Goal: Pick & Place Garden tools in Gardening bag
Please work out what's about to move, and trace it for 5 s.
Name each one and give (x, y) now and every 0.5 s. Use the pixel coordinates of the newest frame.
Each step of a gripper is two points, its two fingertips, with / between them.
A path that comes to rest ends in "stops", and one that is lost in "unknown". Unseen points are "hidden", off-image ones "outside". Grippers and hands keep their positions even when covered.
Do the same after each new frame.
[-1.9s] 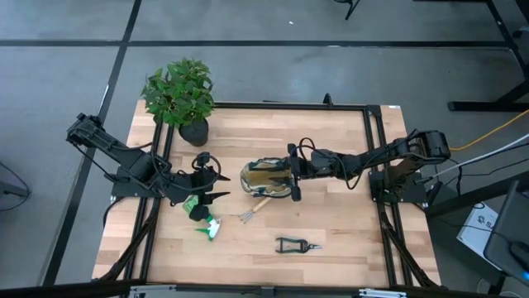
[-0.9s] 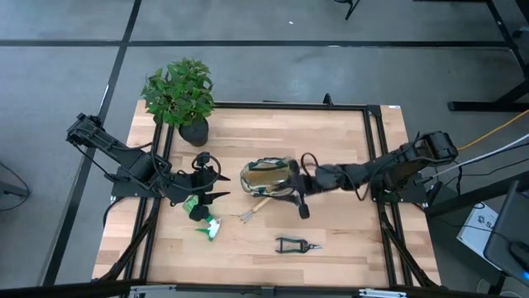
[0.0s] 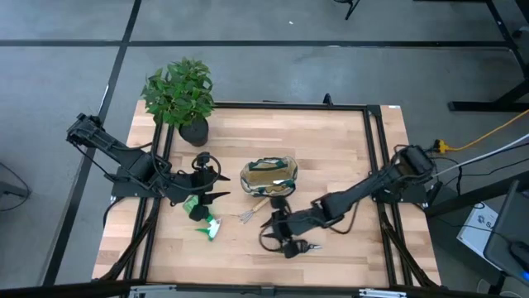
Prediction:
green patterned gardening bag: (269, 177) (269, 177) (269, 177) (269, 178) (270, 183) (271, 186) (272, 186) (274, 182) (274, 162) (274, 157) (274, 156)
robot's right gripper: (264, 234)/(262, 226) (255, 221)/(254, 214) (258, 213)/(256, 206) (259, 213)/(257, 202) (263, 218)/(262, 210) (260, 218)/(259, 210) (273, 227)/(271, 219) (284, 210)/(284, 205) (276, 183)/(277, 179) (272, 183)/(273, 177) (266, 196)/(267, 183)

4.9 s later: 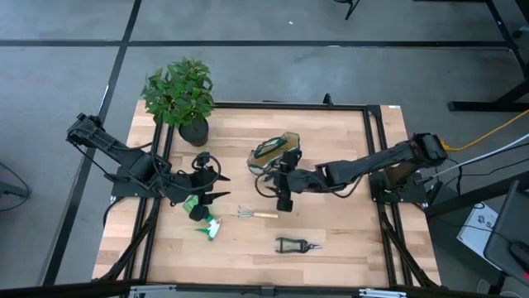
wooden-handled hand rake: (257, 214) (257, 214) (257, 214) (257, 214) (257, 214) (257, 213) (258, 211) (259, 208) (265, 193) (275, 169) (300, 148)
robot's right gripper: (266, 187)/(268, 175) (266, 233)/(263, 219) (265, 239)/(262, 226) (261, 226)/(261, 214) (260, 220)/(260, 209) (261, 218)/(262, 211) (262, 217)/(262, 213) (267, 210)/(267, 207) (269, 195)/(268, 192) (284, 170)/(283, 166) (305, 152)/(305, 148)

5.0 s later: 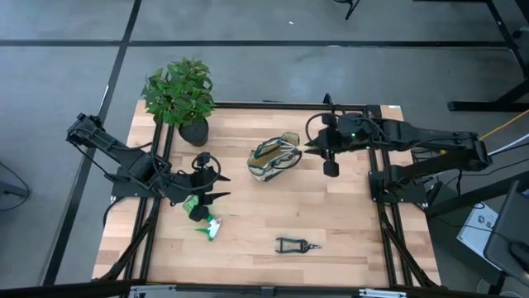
wooden-handled hand rake: (300, 148) (303, 136) (291, 144) (286, 148) (280, 152) (277, 154) (279, 154) (280, 153) (278, 154) (274, 155) hidden
robot's right gripper: (305, 152)/(305, 148) (309, 140)/(310, 136) (298, 141)/(297, 137) (290, 147)/(288, 144) (284, 148)/(282, 142) (282, 149)/(280, 140) (289, 146)/(287, 138) (292, 141)/(291, 133) (290, 142)/(288, 135) (286, 141)/(285, 137) (284, 141)/(284, 141)

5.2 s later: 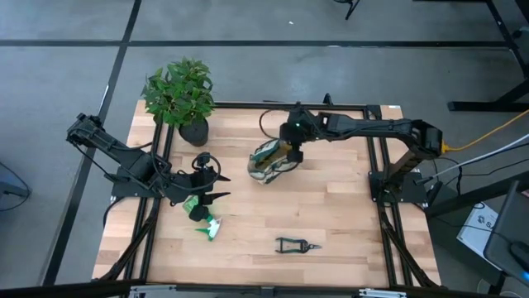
green patterned gardening bag: (274, 160) (276, 154) (272, 151) (273, 151) (273, 151) (273, 151) (273, 151) (275, 150) (278, 148) (282, 145) (282, 145)
robot's right gripper: (282, 139)/(282, 139) (283, 133)/(283, 133) (280, 131)/(281, 129) (277, 136)/(279, 128) (277, 152)/(276, 143) (272, 141)/(273, 131) (275, 148)/(274, 139) (281, 145)/(280, 136) (279, 142)/(279, 133) (285, 158)/(284, 149) (301, 201)/(298, 192)

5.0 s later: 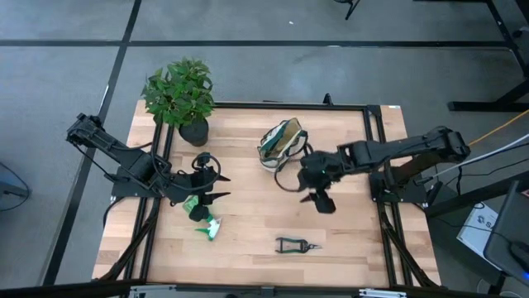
robot's right gripper: (301, 201)/(298, 192) (314, 233)/(311, 223) (314, 243)/(313, 233) (311, 247)/(311, 237) (301, 253)/(301, 243) (293, 247)/(292, 237) (289, 244)/(288, 235) (289, 239)/(288, 229) (299, 222)/(299, 219) (317, 199)/(317, 197) (312, 190)/(312, 187)

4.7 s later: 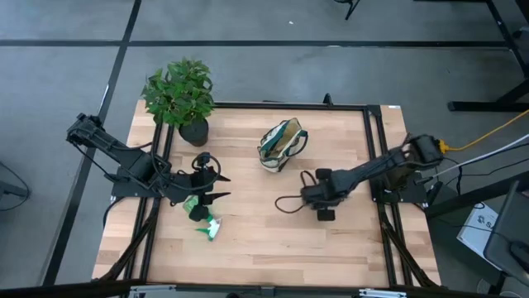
dark green pruning shears: hidden hidden (304, 177) (303, 139) (305, 108) (297, 102) (293, 106) (291, 110) (288, 117) (284, 130) (282, 136)
robot's right gripper: (320, 197)/(320, 195) (305, 187)/(305, 185) (298, 178)/(298, 176) (301, 138)/(301, 136) (308, 94)/(309, 93) (298, 90)/(300, 88) (293, 95)/(295, 93) (291, 98)/(292, 97) (286, 107)/(287, 106) (281, 120)/(282, 118) (277, 125)/(277, 123)

